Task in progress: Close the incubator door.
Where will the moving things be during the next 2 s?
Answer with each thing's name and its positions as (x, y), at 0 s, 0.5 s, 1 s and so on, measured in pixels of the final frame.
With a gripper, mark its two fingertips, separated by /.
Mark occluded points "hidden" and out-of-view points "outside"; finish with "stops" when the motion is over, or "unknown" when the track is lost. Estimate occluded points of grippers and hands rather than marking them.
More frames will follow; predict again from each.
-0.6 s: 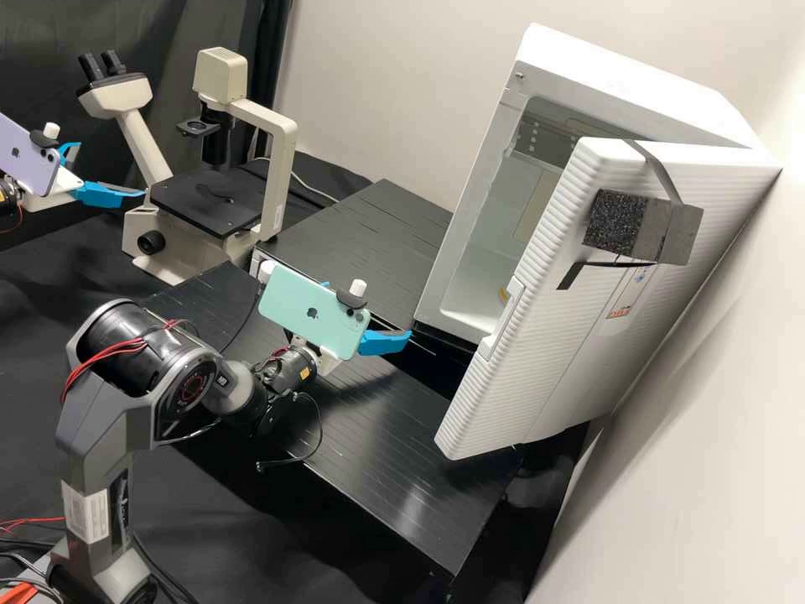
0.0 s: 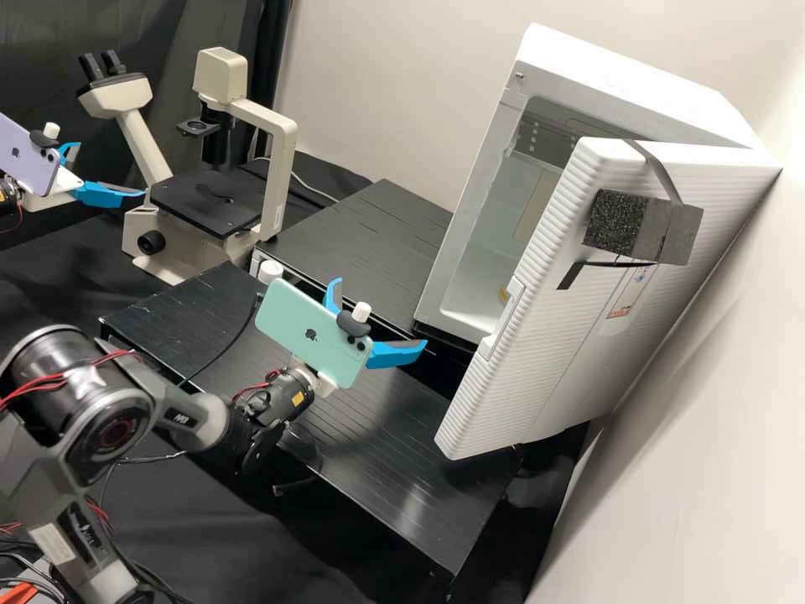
right gripper: (341, 278)/(426, 341) (378, 308)/(459, 395) (412, 333)/(489, 438) (429, 334)/(504, 436) (418, 315)/(493, 413)

